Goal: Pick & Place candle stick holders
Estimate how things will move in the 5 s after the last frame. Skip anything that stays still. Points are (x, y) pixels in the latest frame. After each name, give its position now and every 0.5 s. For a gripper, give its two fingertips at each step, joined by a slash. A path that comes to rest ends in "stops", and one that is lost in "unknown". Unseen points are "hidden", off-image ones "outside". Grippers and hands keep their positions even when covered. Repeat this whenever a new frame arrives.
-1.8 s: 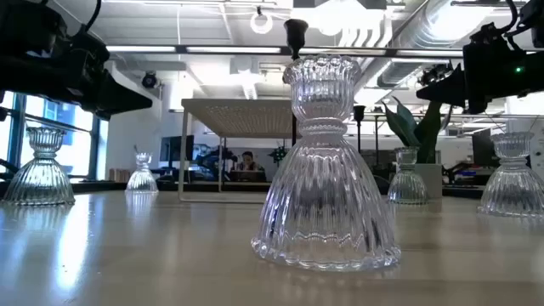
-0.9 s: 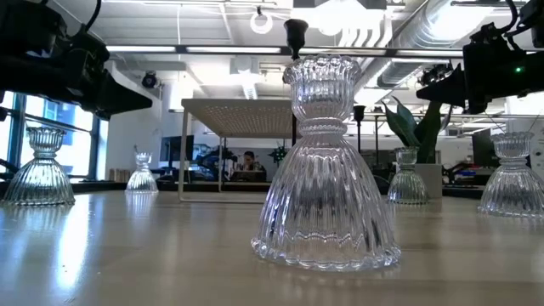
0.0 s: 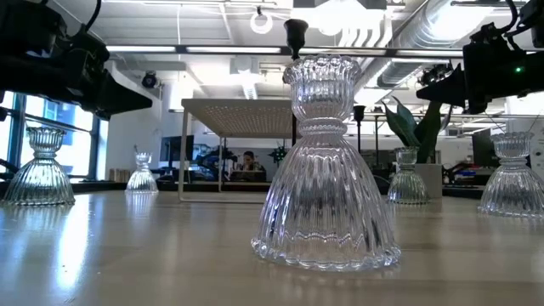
robot's right gripper: (417, 94)/(417, 94) (422, 98)/(422, 98) (430, 99)/(430, 99) (417, 69)/(417, 69) (400, 76)/(400, 76) (411, 89)/(414, 91) (406, 130)/(420, 136) (383, 121)/(399, 126) (380, 122)/(395, 128) (395, 133)/(409, 139) (395, 156)/(408, 158)

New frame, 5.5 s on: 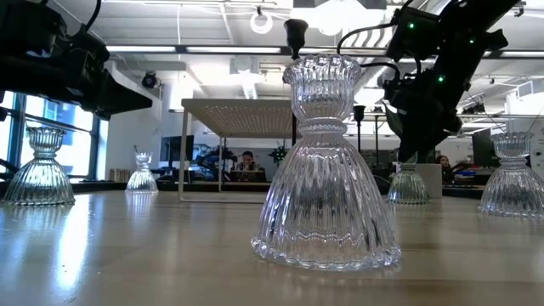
greenish ribbed glass candle holder: (407, 178) (406, 165) (385, 125) (337, 58) (278, 88) (276, 111) stops
robot's right gripper: (399, 163)/(408, 164) (399, 160)/(405, 162) (387, 83)/(392, 90) (331, 31)/(337, 37) (274, 71)/(279, 75) (268, 95)/(273, 97) (269, 97)/(274, 99) stops

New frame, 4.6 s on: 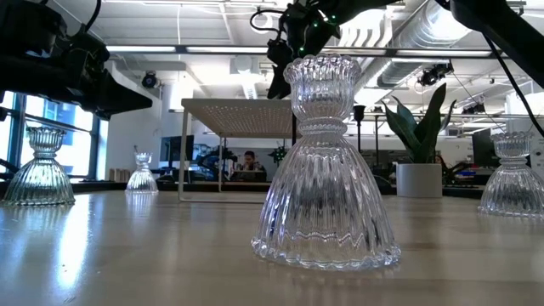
robot's left gripper: (150, 105)/(149, 105) (150, 105)/(149, 105) (150, 105)/(149, 105) (150, 105)/(149, 105) (150, 105)/(149, 105) (150, 105)/(149, 105) (150, 105)/(149, 105) (150, 105)/(149, 105) (150, 105)/(149, 105) (151, 93)/(150, 92) (142, 73)/(142, 73)
robot's right gripper: (269, 97)/(274, 100) (269, 97)/(276, 100) (282, 68)/(288, 72) (293, 117)/(294, 118) (282, 117)/(282, 117) (277, 112)/(277, 112) (283, 82)/(283, 82) (292, 59)/(292, 59) (355, 48)/(355, 48) (368, 62)/(368, 62) (362, 99)/(362, 99)

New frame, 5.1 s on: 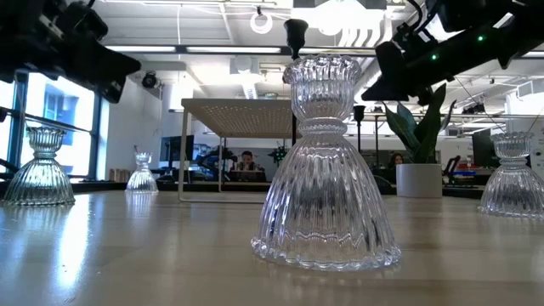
tall black metal candlestick: (294, 115) (294, 115) (294, 115) (294, 114) (295, 112) (295, 110) (296, 43) (297, 34) (299, 64) (299, 78) (298, 80)
robot's left gripper: (140, 69)/(140, 69) (137, 59)/(137, 59) (161, 53)/(161, 53) (181, 54)/(181, 54) (182, 68)/(182, 68) (183, 68)/(183, 68) (186, 67)/(186, 67) (182, 77)/(182, 77) (180, 82)/(180, 82) (179, 88)/(179, 88) (177, 93)/(177, 93)
robot's right gripper: (361, 98)/(361, 98) (360, 98)/(360, 98) (351, 74)/(351, 75) (325, 67)/(325, 83) (277, 71)/(282, 85) (278, 58)/(278, 59) outside (300, 36)/(300, 36) (292, 56)/(292, 56) (293, 58)/(293, 58) (289, 64)/(289, 65)

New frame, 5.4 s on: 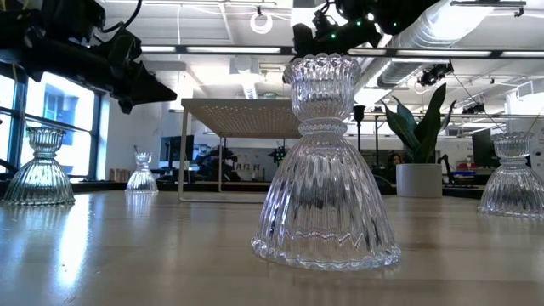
robot's left gripper: (176, 97)/(176, 97) (177, 95)/(177, 95) (177, 95)/(177, 95) (177, 96)/(177, 96) (177, 95)/(177, 95) (175, 99)/(175, 99) (150, 112)/(150, 112) (140, 133)/(151, 135) (138, 144)/(154, 147) (135, 154)/(150, 160) (139, 157)/(148, 160)
robot's right gripper: (288, 64)/(289, 64) (288, 63)/(288, 63) (287, 62)/(287, 62) (289, 64)/(295, 67) (305, 48)/(313, 53) (314, 53)/(314, 53) (328, 47)/(328, 47) stops

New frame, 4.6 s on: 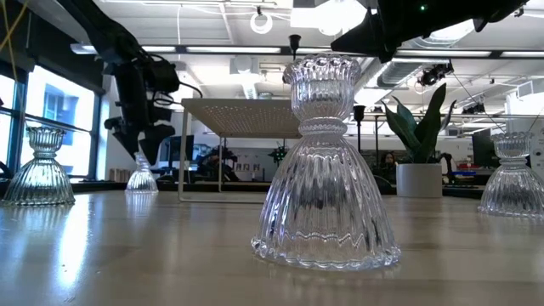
clear ribbed glass candle holder: (142, 173) (140, 173) (151, 139) (180, 98) (207, 90) (226, 106) (229, 110) (229, 110) (224, 115) (193, 165) (186, 175)
robot's left gripper: (135, 155)/(150, 161) (139, 157)/(147, 160) (147, 132)/(154, 134) (177, 75)/(184, 73) (213, 90)/(220, 88) (223, 94)/(230, 93) (226, 101)/(233, 100) (226, 101)/(233, 101) (225, 103)/(234, 102) (223, 92)/(226, 92) (203, 77)/(203, 77)

